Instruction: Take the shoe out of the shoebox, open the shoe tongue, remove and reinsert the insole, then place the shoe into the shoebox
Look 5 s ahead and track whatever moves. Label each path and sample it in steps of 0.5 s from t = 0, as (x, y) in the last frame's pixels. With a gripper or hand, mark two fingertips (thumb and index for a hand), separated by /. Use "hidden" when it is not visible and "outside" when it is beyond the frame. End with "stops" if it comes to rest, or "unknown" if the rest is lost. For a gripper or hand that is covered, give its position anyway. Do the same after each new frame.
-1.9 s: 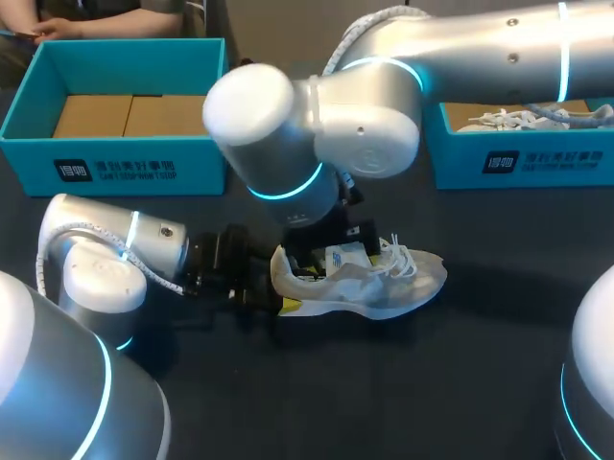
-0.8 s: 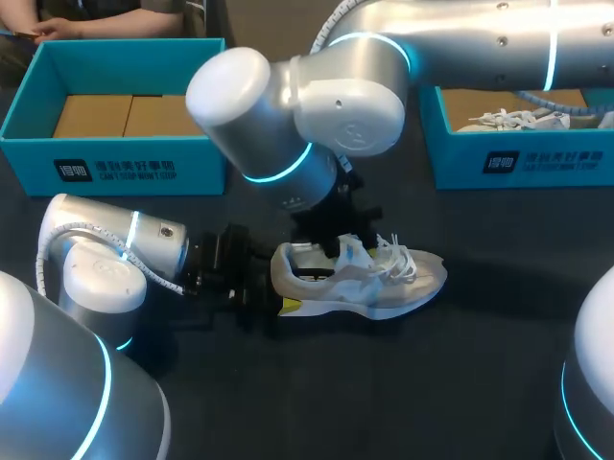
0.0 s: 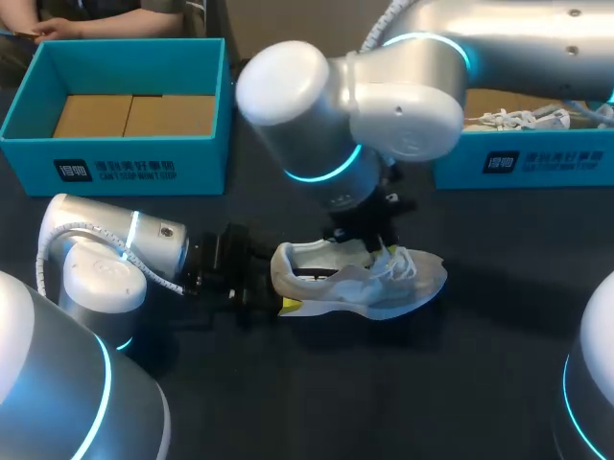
human hand: (34, 29)/(35, 41) (34, 29)/(35, 41) (34, 29)/(35, 41) (34, 29)/(35, 41) (33, 28)/(35, 41) (32, 30)/(35, 43) (28, 36)/(32, 48) (23, 40)/(26, 53) stops
robot's right gripper: (388, 253)/(389, 253) (418, 256)/(420, 255) (424, 270)/(443, 263) (433, 263)/(458, 255) (419, 240)/(467, 215) (389, 207)/(424, 163) (351, 206)/(362, 150) (338, 205)/(337, 187) (336, 230)/(336, 230) (339, 259)/(339, 259) (336, 261)/(336, 261)

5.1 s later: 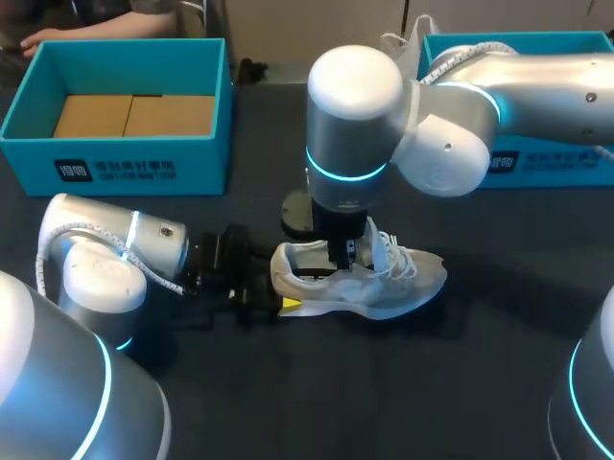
black insole with white logo: (353, 280) (353, 280) (353, 280) (352, 279) (351, 279) (352, 279) (353, 278) (358, 275) (356, 270) (348, 260) (333, 254)
robot's right gripper: (336, 261)/(336, 261) (341, 268)/(341, 268) (344, 268)/(344, 268) (336, 280)/(333, 264) (331, 281)/(330, 273) (332, 283)/(332, 282) (338, 281)/(338, 280) (354, 269)/(353, 268) (355, 255)/(355, 255) (345, 243)/(345, 242) (318, 236)/(317, 235)

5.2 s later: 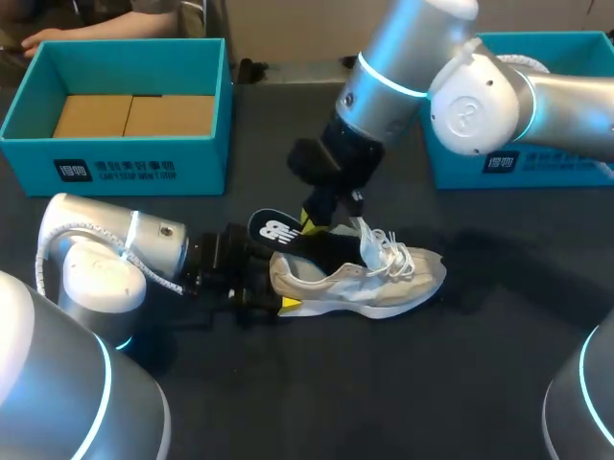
black insole with white logo: (325, 252) (321, 250) (321, 250) (321, 250) (321, 250) (321, 250) (321, 250) (316, 239) (311, 228) (307, 219) (305, 214)
robot's right gripper: (307, 234)/(307, 233) (318, 241)/(307, 221) (321, 239)/(302, 211) (319, 243)/(310, 222) (316, 247)/(309, 231) (307, 252)/(300, 242) (299, 252)/(294, 247) (289, 249)/(288, 249) (278, 215)/(277, 215) (273, 203)/(273, 202) (272, 197)/(271, 197)

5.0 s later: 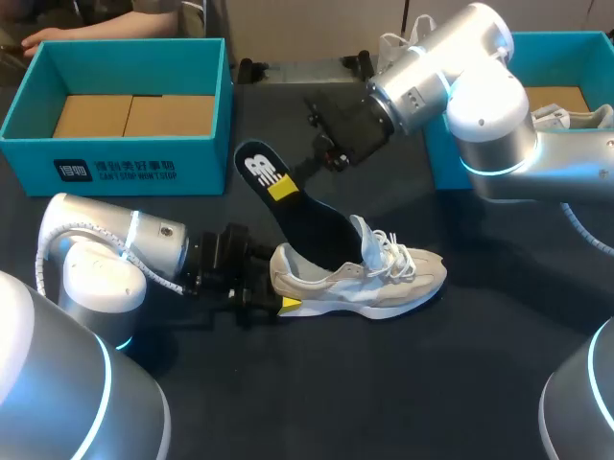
black insole with white logo: (305, 214) (294, 176) (290, 161) (290, 157) (311, 141) (341, 140) (353, 141) (360, 158) (364, 171) (368, 184) (371, 195)
robot's right gripper: (272, 197)/(271, 197) (263, 149)/(263, 148) (264, 126)/(264, 126) (266, 123)/(266, 123) (292, 101)/(292, 102) (321, 90)/(321, 90) (326, 87)/(326, 88) (331, 108)/(331, 109) (341, 133)/(341, 134) (347, 149)/(347, 150) (345, 149)/(345, 149)

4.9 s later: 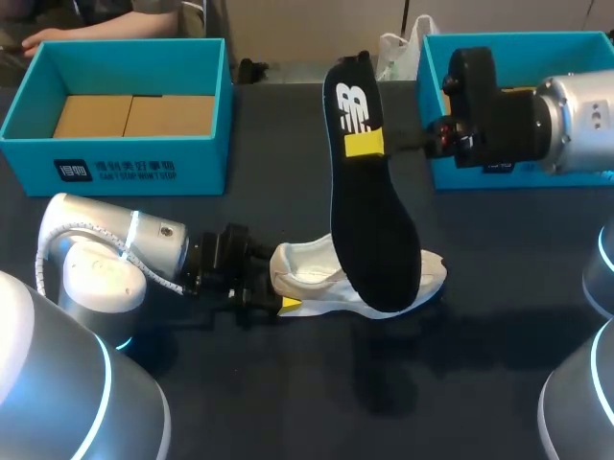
robot's left gripper: (299, 268)/(300, 303) (293, 263)/(292, 302) (283, 260)/(283, 298) (281, 254)/(280, 294) (280, 240)/(280, 280) (294, 230)/(294, 268) (304, 226)/(303, 263) (300, 227)/(300, 265) (289, 231)/(289, 271) (290, 230)/(289, 270) (316, 221)/(317, 259)

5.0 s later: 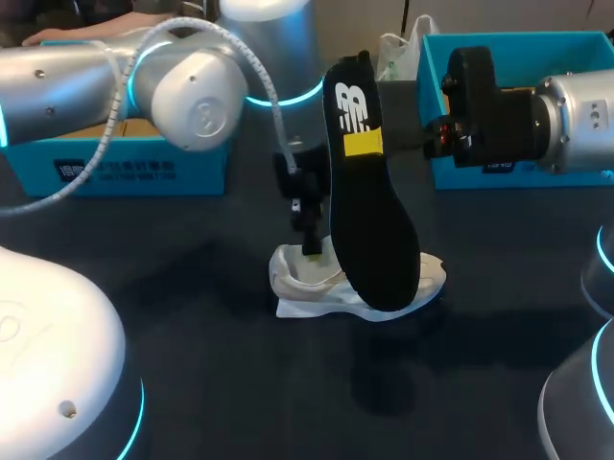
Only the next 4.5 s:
beige and white sneaker: (355, 279) (355, 279) (354, 278) (353, 276) (342, 267) (316, 249) (304, 237) (293, 235) (310, 232) (332, 228)
robot's left gripper: (316, 221)/(317, 259) (334, 226)/(336, 261) (336, 244)/(339, 270) (335, 254)/(335, 261) (326, 247)/(325, 249) (309, 231)/(307, 231) (309, 217)/(307, 217) (309, 219)/(307, 219) (327, 216)/(324, 215) (348, 214)/(346, 214)

